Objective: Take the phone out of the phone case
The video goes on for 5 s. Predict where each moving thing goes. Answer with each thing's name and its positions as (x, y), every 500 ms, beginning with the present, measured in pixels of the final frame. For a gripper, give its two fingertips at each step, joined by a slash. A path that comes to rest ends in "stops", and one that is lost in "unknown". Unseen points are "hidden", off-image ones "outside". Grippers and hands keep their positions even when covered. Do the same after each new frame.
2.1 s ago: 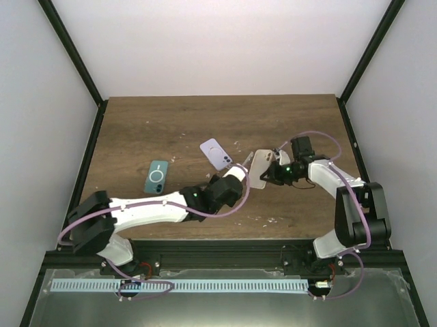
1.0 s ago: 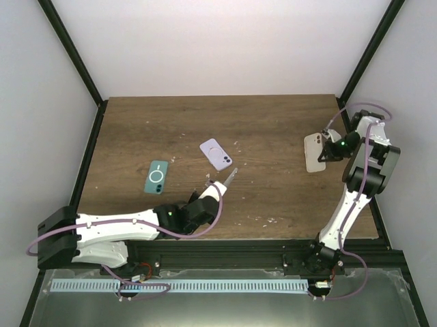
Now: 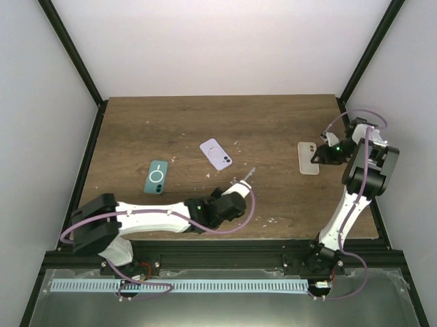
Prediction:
black phone with silver edge: (244, 179) (247, 160) (246, 151) (244, 154) (243, 157) stops
lavender phone case: (216, 154) (216, 154) (216, 154) (216, 154) (216, 154) (216, 154) (216, 154) (216, 154) (208, 158) (206, 158) (204, 161)
black phone with blue edge: (216, 154) (216, 154) (216, 154) (216, 154) (216, 154) (216, 154) (216, 154) (216, 154) (208, 158) (206, 158) (204, 161)
robot's left gripper: (235, 192)/(236, 193) (243, 166)/(244, 167) (247, 158)/(248, 159) (239, 160)/(242, 163) (237, 167)/(249, 178) (227, 153)/(248, 161) (211, 146)/(233, 145) (206, 155)/(226, 151) (194, 166)/(215, 162) (194, 162)/(215, 161) (196, 161)/(214, 162)
robot's right gripper: (311, 162)/(321, 163) (312, 166)/(325, 165) (300, 160)/(312, 158) (298, 159)/(309, 158) stops

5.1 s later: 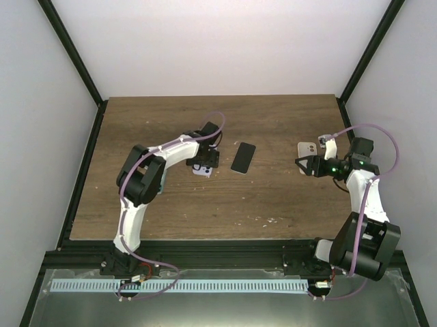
lavender phone case: (204, 161) (207, 184) (216, 190) (219, 195) (222, 198) (224, 199) (227, 192) (229, 185) (230, 182) (230, 185) (228, 189)
black phone with blue edge: (204, 161) (207, 184) (216, 190) (219, 195) (222, 198) (224, 199) (227, 192) (229, 185) (230, 182) (230, 185) (228, 189)
robot's left gripper: (195, 162)/(213, 163) (196, 182)/(215, 188) (206, 190)/(223, 196) (213, 197)/(229, 203) (218, 201)/(232, 207) (219, 194)/(235, 202) (208, 168)/(225, 181) (216, 171)/(223, 184) (228, 175)/(229, 179) (231, 179)/(231, 180) (229, 183)/(229, 184)
robot's right gripper: (296, 161)/(308, 159) (290, 163)/(300, 158) (263, 174)/(267, 161) (247, 202)/(243, 184) (245, 195)/(241, 180) (244, 197)/(243, 194) (252, 199)/(252, 195) (244, 190)/(244, 187) (244, 194)/(244, 192) (245, 200)/(244, 189) (248, 213)/(245, 198)

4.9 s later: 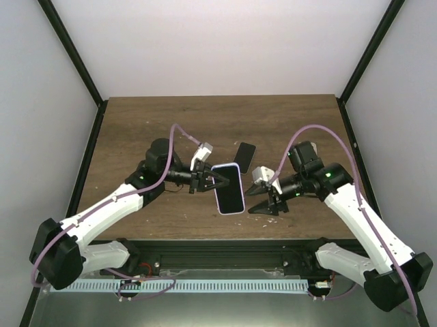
lavender phone case: (228, 189) (228, 190) (228, 190) (231, 190) (232, 188) (228, 184) (227, 185) (227, 179) (227, 173) (230, 177) (234, 177)
black phone with blue edge: (228, 189) (228, 190) (228, 190) (231, 190) (232, 188) (228, 184) (227, 185) (227, 179) (227, 173) (230, 177) (234, 177)
robot's left gripper: (229, 181)/(229, 182) (229, 182)/(229, 184) (229, 182)/(229, 184) (234, 181)/(234, 182) (236, 178)/(236, 179) (230, 175)/(230, 176) (229, 179)/(229, 180) (226, 171)/(226, 172) (230, 168)/(230, 169) (232, 173)/(232, 175) (236, 172)/(236, 174)
robot's right gripper: (249, 211)/(246, 195) (242, 219)/(239, 208) (240, 216)/(238, 210) (240, 218)/(238, 212) (240, 219)/(238, 207) (236, 217)/(234, 204) (234, 215)/(233, 208) (234, 203)/(233, 194) (235, 191)/(235, 184) (237, 188)/(237, 179) (239, 185)/(239, 180)

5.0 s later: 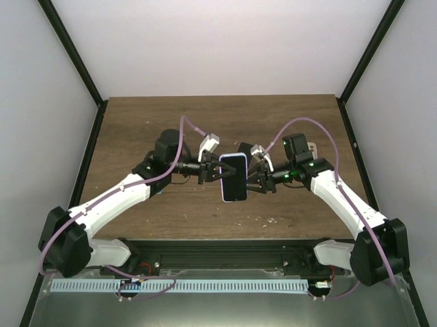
lavender phone case: (234, 177) (234, 177) (234, 177) (235, 177) (234, 179) (234, 180) (234, 180) (234, 179) (234, 177) (235, 167) (254, 156)
black phone with blue edge: (234, 177) (234, 177) (234, 177) (235, 177) (234, 179) (234, 180) (234, 180) (233, 179) (232, 177) (226, 165) (219, 156)
robot's left gripper: (236, 172)/(236, 174) (219, 157)/(229, 159) (214, 181)/(225, 186) (232, 190)/(241, 198) (234, 190)/(242, 198) (234, 191)/(243, 201) (233, 186)/(243, 195) (231, 185)/(239, 193) (230, 186)/(231, 187) (224, 178)/(225, 178) (207, 169)/(208, 170)
robot's right gripper: (239, 185)/(239, 180) (240, 174)/(241, 174) (241, 182)/(241, 182) (240, 186)/(241, 186) (240, 189)/(241, 189) (240, 189)/(240, 189) (239, 189)/(240, 190) (238, 187)/(239, 188) (236, 185)/(237, 185) (235, 179)/(236, 179) (250, 169)/(250, 169)

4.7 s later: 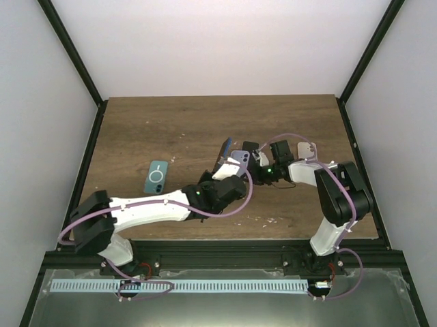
lavender phone case: (238, 166) (262, 152) (285, 139) (283, 146) (282, 153) (280, 158) stops
black phone with blue edge: (222, 155) (217, 157) (213, 158) (214, 159) stops
phone in teal case: (156, 176) (156, 176) (156, 176) (156, 176) (156, 176) (156, 176) (156, 176) (156, 177) (157, 176) (161, 178) (167, 181)
robot's left gripper: (219, 169)/(220, 169) (205, 168)/(205, 168) (213, 165)/(214, 165) (214, 161)/(219, 167) (208, 158)/(221, 168) (194, 178)/(212, 187) (154, 183)/(178, 182) (141, 184)/(166, 179) (148, 174)/(170, 170) (153, 182)/(175, 178) (158, 186)/(178, 183)
robot's right gripper: (241, 178)/(242, 179) (270, 153)/(270, 153) (286, 149)/(286, 150) (284, 151)/(285, 151) (289, 145)/(290, 145) (286, 164)/(286, 165) (287, 162)/(294, 164) (271, 163)/(278, 161) (264, 168)/(271, 165) (266, 160)/(275, 157) (264, 158)/(264, 158)

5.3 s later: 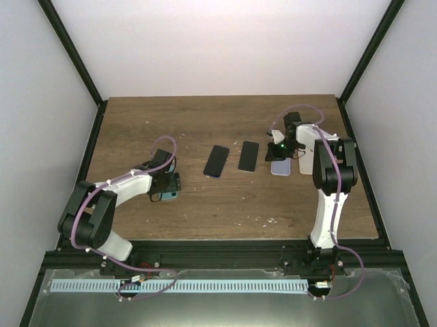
lavender phone case: (281, 159) (288, 158) (292, 158) (292, 158) (292, 158) (292, 158) hidden hidden hidden hidden hidden
phone in teal case: (169, 182) (178, 186) (189, 188) (199, 190) (203, 194) (211, 196) (223, 178) (225, 181) stops
robot's left gripper: (160, 187)/(179, 184) (168, 194)/(187, 192) (181, 192)/(198, 190) (195, 195)/(210, 193) (196, 197)/(211, 196) (189, 171)/(209, 174) (196, 167)/(205, 176) (212, 177)/(215, 185) (215, 170)/(220, 179) (221, 174)/(223, 178) (225, 176)/(226, 178)
robot's right gripper: (267, 160)/(268, 160) (273, 159)/(277, 159) (247, 178)/(248, 161) (221, 192)/(215, 175) (215, 190)/(212, 184) (223, 191)/(222, 189) (238, 182)/(238, 179) (237, 191)/(236, 189) stops

